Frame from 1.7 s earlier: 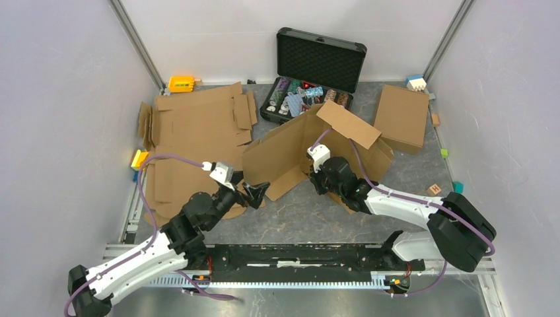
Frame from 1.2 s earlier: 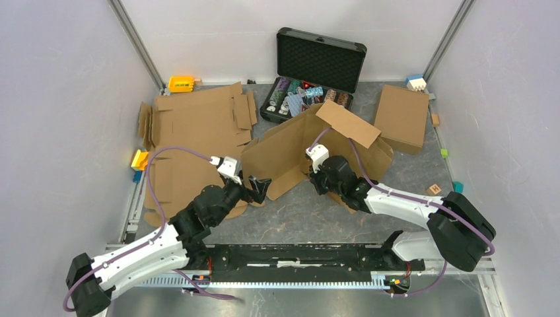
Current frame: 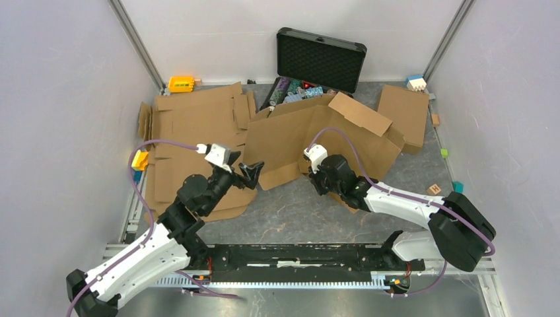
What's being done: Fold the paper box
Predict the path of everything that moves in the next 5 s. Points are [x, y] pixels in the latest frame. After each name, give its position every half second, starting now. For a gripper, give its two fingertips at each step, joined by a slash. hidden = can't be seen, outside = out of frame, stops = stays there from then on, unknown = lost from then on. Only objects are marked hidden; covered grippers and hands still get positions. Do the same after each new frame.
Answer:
brown foldable cardboard box: [324, 146] [323, 129] [331, 131] [331, 135] [330, 143] [322, 139] [318, 135] [317, 136] [320, 143] [319, 154] [319, 160]
robot's left gripper: [241, 152]/[262, 160] [235, 136]/[256, 140] [252, 90]/[265, 91] [258, 99]/[270, 96] [262, 106]/[272, 103] [262, 107]/[272, 104] [266, 103]/[272, 102] [267, 105]/[267, 105] [274, 125]/[274, 125] [269, 147]/[269, 147] [269, 157]/[269, 157]
robot's right gripper: [312, 180]/[312, 180] [312, 180]/[312, 180] [310, 183]/[324, 174] [354, 149]/[378, 151] [377, 171]/[393, 182] [375, 165]/[375, 165] [374, 155]/[374, 155] [373, 153]/[373, 153] [371, 154]/[371, 154] [356, 172]/[366, 171] [342, 188]/[362, 182]

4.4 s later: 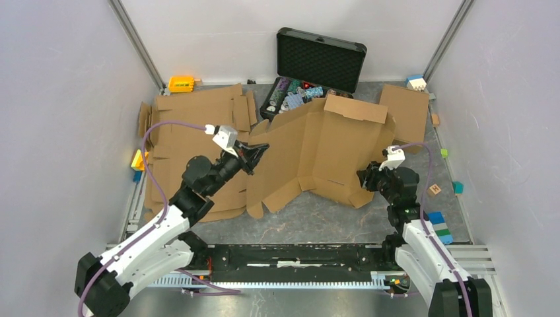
brown foldable cardboard box: [319, 153] [320, 160] [310, 152] [301, 139] [302, 141] [301, 141] [303, 138] [304, 138] [307, 137] stops
robot's left gripper: [269, 144]/[269, 144] [271, 157]/[271, 157] [256, 145]/[256, 145] [248, 133]/[248, 133] [251, 145]/[251, 145] [252, 146]/[252, 146] [254, 147]/[254, 147] [258, 149]/[258, 149] [262, 152]/[262, 152] [265, 151]/[265, 151] [273, 150]/[273, 150]
robot's right gripper: [357, 171]/[366, 170] [343, 187]/[363, 182] [332, 171]/[353, 165] [321, 140]/[342, 134] [329, 173]/[349, 166] [329, 183]/[349, 172] [331, 171]/[352, 162] [330, 165]/[350, 158] [335, 162]/[350, 158] [328, 167]/[348, 160] [327, 169]/[348, 160]

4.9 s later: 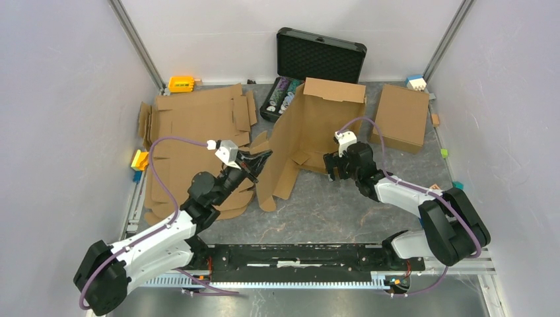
brown foldable cardboard box: [311, 137] [312, 135] [314, 133] [316, 131] [319, 132] [323, 133] [324, 133] stops
robot's left gripper: [272, 150]/[272, 150] [282, 157]/[282, 157] [268, 158]/[279, 163] [277, 153]/[277, 153] [284, 159]/[284, 159] [290, 160]/[290, 160] stops
robot's right gripper: [327, 169]/[348, 160] [327, 168]/[348, 160] [330, 165]/[351, 158] [330, 163]/[351, 156] [331, 163]/[352, 157] [334, 162]/[355, 158] [337, 162]/[357, 159] [336, 163]/[354, 159] [343, 160]/[364, 158] [349, 155]/[364, 155] [348, 152]/[368, 154]

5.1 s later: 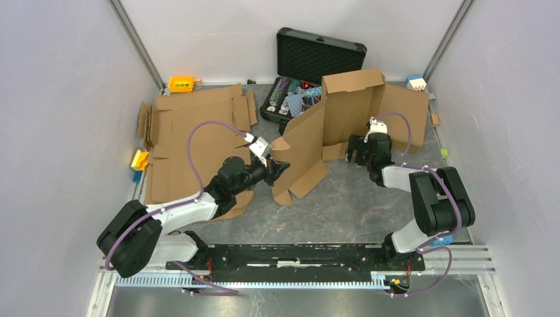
brown foldable cardboard box: [327, 130] [328, 130] [329, 130] [327, 132] [324, 133] [317, 133] stops
robot's left gripper: [290, 164]/[290, 164] [291, 163]/[291, 163] [292, 164]/[292, 164] [296, 167]/[296, 167] [291, 167]/[291, 167] [278, 166]/[278, 166] stops
robot's right gripper: [348, 151]/[368, 154] [348, 145]/[365, 147] [346, 142]/[350, 143] [347, 142]/[347, 142] [346, 137]/[355, 138] [355, 140]/[373, 140] [339, 153]/[339, 153] [337, 147]/[337, 147] stops

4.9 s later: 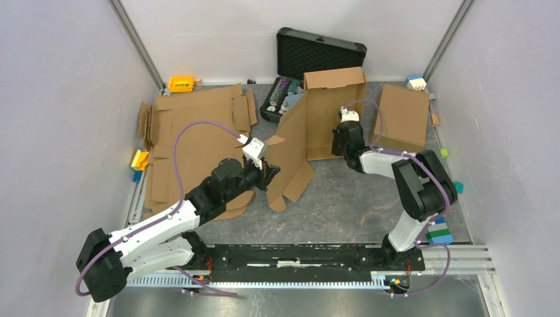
brown foldable cardboard box: [315, 132] [312, 134] [294, 136] [294, 155] [297, 167] [300, 174] [301, 175] [303, 176] [296, 171] [294, 172] [291, 175]
robot's left gripper: [280, 168]/[280, 168] [278, 169]/[278, 169] [268, 165]/[268, 165] [266, 178]/[266, 178] [264, 178]/[268, 180] [240, 147]/[266, 155] [270, 205]/[281, 209] [305, 222]/[318, 225] [292, 218]/[309, 220] [277, 221]/[294, 215] [271, 217]/[274, 215]
robot's right gripper: [336, 144]/[336, 144] [345, 136]/[351, 135] [340, 105]/[363, 94] [339, 131]/[362, 121] [349, 149]/[374, 144] [350, 161]/[375, 156] [357, 178]/[382, 178] [341, 202]/[361, 202] [325, 211]/[337, 215] [307, 236]/[321, 233] [305, 230]/[323, 223]

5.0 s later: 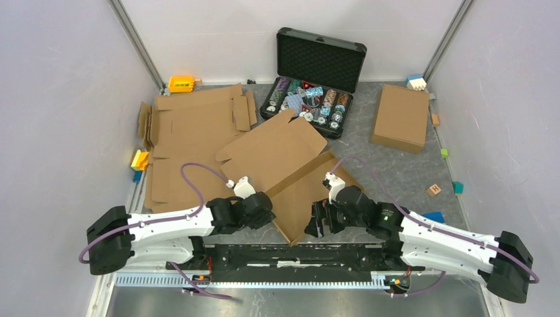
brown foldable cardboard box: [291, 175] [293, 179] [287, 167] [294, 166] [300, 166] [302, 167] [301, 168] [300, 170] [298, 170] [297, 169] [291, 163]
robot's left gripper: [271, 216]/[273, 215] [257, 217]/[257, 217] [248, 202]/[248, 202] [252, 186]/[252, 186] [256, 185]/[256, 185] [258, 186]/[258, 186] [258, 186]/[258, 186] [257, 187]/[257, 187] [256, 188]/[256, 188] [255, 187]/[255, 187] [252, 185]/[252, 185]
robot's right gripper: [306, 230]/[323, 222] [313, 198]/[334, 185] [330, 172]/[353, 164] [337, 190]/[358, 183] [353, 184]/[374, 181] [357, 180]/[369, 180] [351, 174]/[360, 175] [340, 177]/[350, 176] [333, 187]/[348, 183] [332, 187]/[351, 182] [341, 191]/[362, 185]

